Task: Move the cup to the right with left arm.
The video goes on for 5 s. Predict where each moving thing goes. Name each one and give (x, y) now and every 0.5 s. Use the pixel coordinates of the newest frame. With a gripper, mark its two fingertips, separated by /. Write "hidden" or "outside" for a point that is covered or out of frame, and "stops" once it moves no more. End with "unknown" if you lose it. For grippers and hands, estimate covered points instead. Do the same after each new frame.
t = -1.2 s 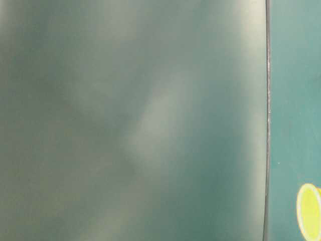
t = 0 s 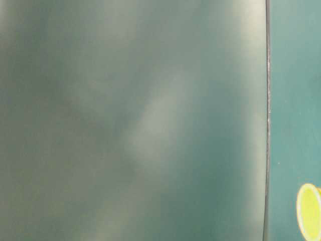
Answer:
yellow-orange plastic cup: (312, 212) (312, 212) (312, 212) (312, 209) (312, 202) (313, 195) (302, 182) (285, 166) (277, 119) (270, 64) (268, 17)
black robot gripper: outside outside outside (320, 237)/(316, 224) (320, 228)/(315, 212) (320, 218)/(315, 199) (313, 196)/(302, 181) (300, 165)/(280, 160) (292, 111)/(273, 117) (284, 51)/(267, 66) (274, 9)/(259, 17)

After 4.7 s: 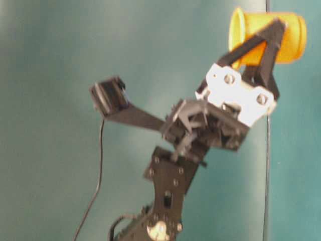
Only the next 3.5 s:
yellow-orange plastic cup: (267, 38) (268, 2) hidden hidden hidden hidden hidden hidden
black robot gripper: (281, 22)/(264, 41) (269, 0)/(256, 0) outside outside outside outside outside outside

